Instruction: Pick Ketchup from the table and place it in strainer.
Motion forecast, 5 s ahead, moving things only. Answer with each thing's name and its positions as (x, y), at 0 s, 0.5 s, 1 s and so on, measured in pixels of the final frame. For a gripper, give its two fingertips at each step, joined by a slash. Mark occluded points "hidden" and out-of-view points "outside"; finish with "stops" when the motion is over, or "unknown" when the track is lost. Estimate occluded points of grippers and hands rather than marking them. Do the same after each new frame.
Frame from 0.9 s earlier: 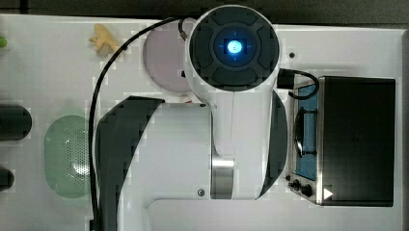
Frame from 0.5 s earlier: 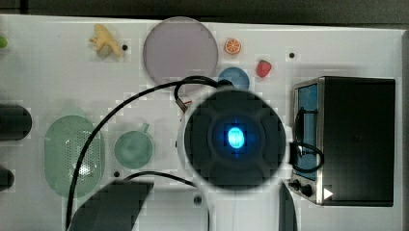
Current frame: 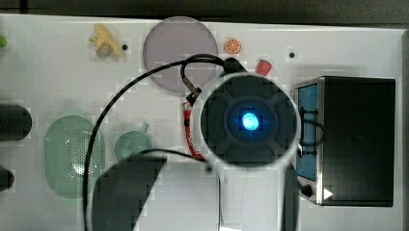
red ketchup bottle: (194, 131) (194, 131) hidden hidden (194, 131) (196, 129) (198, 129) (198, 121) (180, 108) (127, 128) (92, 142)
gripper: (233, 140)/(203, 107) (226, 129)/(192, 119) (221, 129)/(189, 132) (216, 131)/(187, 135) (212, 137)/(186, 141) (208, 142)/(188, 145) (207, 141)/(189, 144) (214, 147)/(192, 151) (190, 131)/(164, 134) (130, 154)/(106, 156) (83, 162)/(60, 163)

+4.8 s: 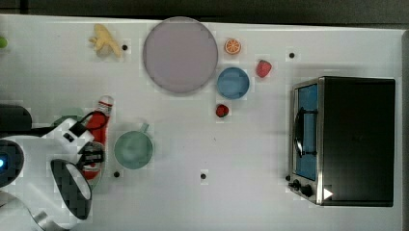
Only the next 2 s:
red ketchup bottle: (96, 140) (86, 145) (78, 150) (82, 154) hidden
gripper: (98, 158)/(74, 160) (69, 169)/(45, 168) (77, 172)/(49, 170) (82, 161)/(50, 159) (107, 136)/(73, 126)

